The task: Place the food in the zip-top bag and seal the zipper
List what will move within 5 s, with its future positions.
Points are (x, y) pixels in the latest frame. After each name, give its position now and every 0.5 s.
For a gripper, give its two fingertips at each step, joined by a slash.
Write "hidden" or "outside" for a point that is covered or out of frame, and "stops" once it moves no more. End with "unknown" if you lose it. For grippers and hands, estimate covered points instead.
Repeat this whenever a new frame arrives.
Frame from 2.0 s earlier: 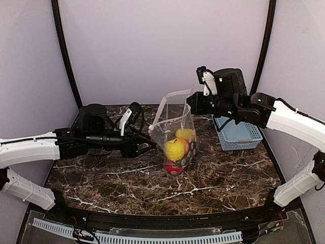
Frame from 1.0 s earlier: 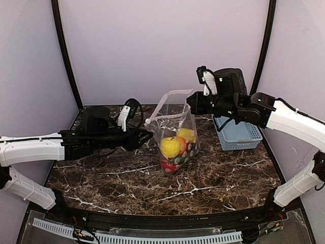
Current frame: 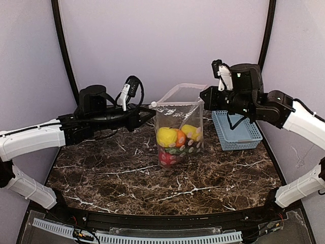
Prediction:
clear zip-top bag: (179, 125) (186, 136) (185, 144) (186, 146) stops
yellow apple: (167, 137) (173, 145) (168, 152) (167, 153) stops
orange fruit: (177, 138) (183, 148) (178, 154) (177, 156) stops
yellow mango: (192, 133) (201, 148) (197, 155) stops
red fruit: (167, 157) (170, 167) (165, 170) stops
green cucumber: (181, 150) (185, 162) (180, 168) (179, 169) stops
left gripper: (156, 111)/(156, 113) (161, 114)/(161, 117) (157, 125)/(157, 128) (155, 128)/(155, 131) stops
right gripper: (200, 94)/(200, 97) (209, 99)/(210, 102) (199, 100)/(193, 111) (170, 108)/(165, 119) (157, 115)/(155, 123) (153, 119)/(153, 124) (152, 121)/(153, 125) (151, 121)/(151, 126) (150, 123)/(151, 126) (151, 122)/(152, 124) (152, 120)/(153, 123)

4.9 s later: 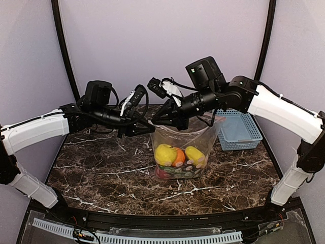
clear zip-top bag: (185, 146) (185, 146) (185, 146) (184, 146) (182, 146) (180, 148) (180, 149) (180, 149) (179, 148) (177, 147) (172, 145)
yellow apple: (166, 154) (166, 154) (166, 154) (165, 154) (162, 153) (160, 156) (160, 156) (160, 156) (160, 156) (158, 154) (153, 149)
orange fruit: (176, 157) (176, 157) (176, 157) (175, 156) (172, 156) (171, 157) (171, 158) (171, 158) (171, 157) (170, 156) (165, 154)
yellow mango: (196, 157) (196, 157) (195, 157) (195, 157) (191, 157) (190, 157) (190, 157) (190, 157) (190, 157) (190, 156) (186, 157)
red fruit: (164, 172) (164, 172) (164, 172) (163, 171) (160, 171) (160, 172) (160, 172) (160, 172) (160, 172) (160, 172) (155, 169)
green cucumber: (178, 170) (178, 170) (178, 170) (177, 170) (174, 170) (173, 172) (173, 172) (173, 172) (173, 172) (173, 171) (168, 170)
left gripper: (155, 128)/(155, 131) (155, 127)/(155, 130) (154, 127)/(154, 130) (153, 126)/(153, 129) (151, 123)/(151, 126) (151, 118)/(151, 125) (152, 120)/(152, 124) (152, 120)/(152, 123) (151, 119)/(151, 122) (148, 117)/(148, 119) (142, 112)/(142, 114)
right gripper: (151, 120)/(152, 123) (153, 120)/(154, 123) (155, 120)/(156, 122) (159, 119)/(160, 122) (165, 119)/(166, 121) (163, 122)/(164, 125) (162, 122)/(164, 125) (162, 121)/(163, 125) (162, 121)/(163, 124) (164, 120)/(165, 123) (166, 118)/(167, 120)

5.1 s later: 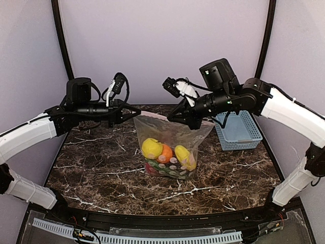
clear zip-top bag: (171, 144) (167, 142) (162, 140) (158, 138) (154, 135) (153, 134) (156, 131) (158, 134) stops
yellow apple: (152, 148) (149, 147) (146, 144) (141, 141) (136, 139) (136, 139) (138, 132) (146, 125) (149, 124) stops
orange fruit: (164, 153) (161, 152) (157, 150) (152, 147) (148, 145) (147, 144) (148, 140) (148, 135) stops
yellow mango: (185, 157) (183, 156) (179, 155) (173, 152) (169, 149) (168, 148) (169, 145) (170, 138) stops
red fruit: (153, 168) (151, 166) (147, 165) (142, 162) (138, 161) (138, 161) (139, 158) (141, 150) stops
green cucumber: (167, 169) (164, 167) (160, 165) (155, 163) (152, 160) (151, 159) (153, 154) (157, 138) (158, 133) stops
left gripper: (141, 111)/(141, 113) (137, 108)/(137, 111) (134, 105)/(134, 107) (130, 102)/(129, 104) (126, 100)/(125, 102) (125, 99)/(125, 102) (125, 99)/(125, 102) (121, 99)/(120, 102) (94, 115)/(95, 118) (81, 123)/(81, 133) (83, 134)/(84, 145)
right gripper: (167, 117)/(168, 120) (172, 116)/(173, 119) (175, 115)/(176, 118) (179, 112)/(180, 114) (184, 109)/(185, 111) (185, 107)/(186, 109) (187, 104)/(188, 108) (188, 103)/(189, 106) (217, 111)/(219, 114) (245, 124)/(247, 134) (250, 133)/(250, 147)

